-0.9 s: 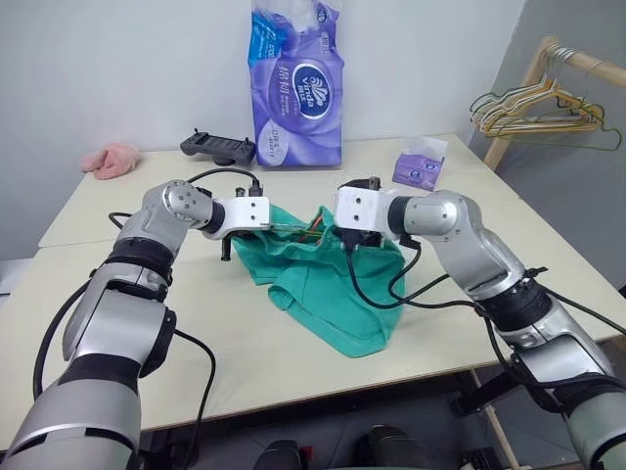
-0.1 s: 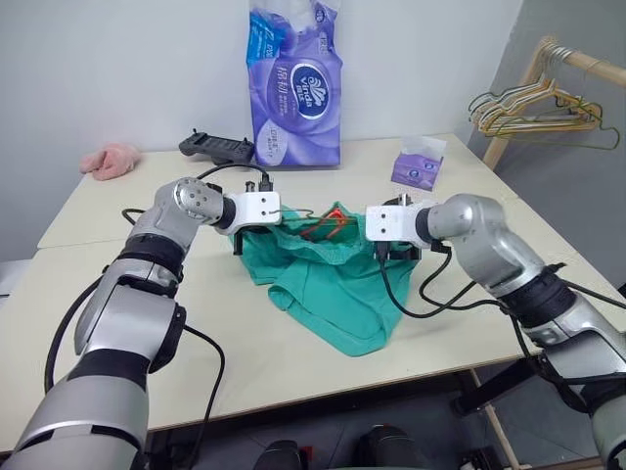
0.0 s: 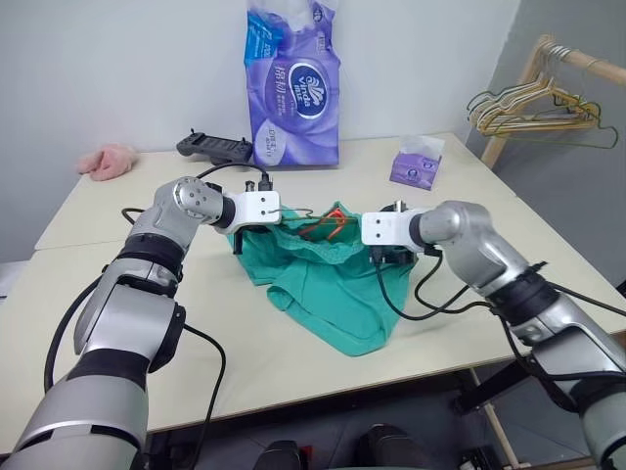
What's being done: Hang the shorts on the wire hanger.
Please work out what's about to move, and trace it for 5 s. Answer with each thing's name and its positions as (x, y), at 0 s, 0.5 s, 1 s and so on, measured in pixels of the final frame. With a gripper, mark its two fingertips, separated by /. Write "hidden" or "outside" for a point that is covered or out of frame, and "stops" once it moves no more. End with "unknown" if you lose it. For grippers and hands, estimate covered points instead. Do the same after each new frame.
green shorts: (328, 277) (325, 277) (323, 277) (325, 275) (343, 272) (399, 267) (496, 266) (576, 272) (602, 269) (605, 268) (598, 267)
green wire hanger: (308, 219) (309, 221) (310, 222) (322, 222) (361, 222) (454, 220) (539, 224) hidden hidden hidden hidden
left gripper: (287, 224)/(287, 231) (288, 225)/(288, 232) (289, 226)/(289, 233) (282, 210)/(283, 232) (281, 194)/(286, 235) (334, 206)/(348, 248) (428, 205)/(451, 251) (493, 193)/(517, 244) (508, 187)/(530, 241) (514, 183)/(535, 238) (514, 180)/(535, 236)
right gripper: (357, 234)/(357, 250) (345, 232)/(345, 243) (333, 229)/(333, 236) (344, 228)/(344, 235) (383, 232)/(381, 238) (465, 237)/(462, 242) (538, 241)/(534, 245) outside outside outside outside

